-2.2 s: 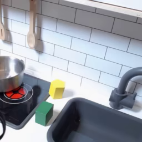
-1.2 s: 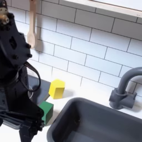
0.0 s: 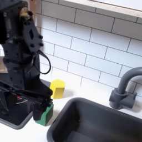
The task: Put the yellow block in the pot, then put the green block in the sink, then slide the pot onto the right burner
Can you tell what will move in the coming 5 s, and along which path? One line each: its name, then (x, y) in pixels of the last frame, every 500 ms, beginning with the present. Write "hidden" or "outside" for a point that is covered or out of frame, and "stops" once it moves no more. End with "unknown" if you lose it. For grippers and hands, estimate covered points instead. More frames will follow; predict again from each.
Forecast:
gripper: (25, 108) (29, 100) (34, 92) (42, 81) (49, 82) (52, 80) (52, 80) (55, 79) (59, 85) (60, 83) (61, 81)

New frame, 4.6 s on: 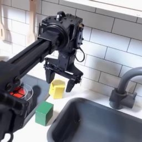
yellow block: (57, 89) (57, 89) (58, 89) (58, 89) (58, 89) (58, 89) (58, 89) (57, 89) (57, 89) (55, 87) (50, 77)
gripper: (60, 82) (60, 82) (59, 82) (58, 80) (58, 80) (57, 82) (57, 85) (56, 90) (57, 91) (57, 91) (52, 75)

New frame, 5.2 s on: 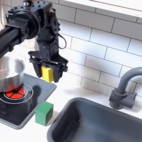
yellow block: (48, 73) (34, 63) (21, 54) (13, 53) (8, 56) (4, 59) (4, 63) (3, 64) (2, 68) (3, 70) (4, 72)
gripper: (49, 73) (37, 67) (23, 54) (13, 54) (9, 57) (6, 61) (4, 64) (4, 65) (2, 69) (3, 68) (3, 66)

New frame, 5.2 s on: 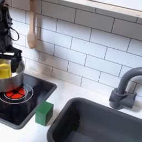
gripper: (4, 63) (14, 59) (25, 66) (34, 75) (36, 82) (41, 90) (44, 96) (42, 100) (46, 105) (46, 112) (44, 117)

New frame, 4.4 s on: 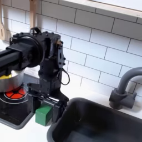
green block: (44, 113) (44, 113) (46, 115) (46, 113) (49, 113) (58, 117) (67, 121) (73, 127) (77, 131) (80, 132) (80, 133)
gripper: (47, 111) (44, 116) (45, 118) (46, 118) (45, 110) (55, 116) (67, 122) (74, 128) (77, 135) (80, 134) (80, 135)

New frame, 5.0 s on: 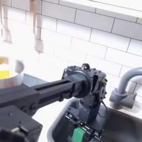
green block: (80, 133) (80, 136) stops
gripper: (80, 135) (79, 137) (80, 130) (83, 118) (73, 97) (58, 76) (40, 64) (23, 62) (14, 62) (14, 65) (15, 65)

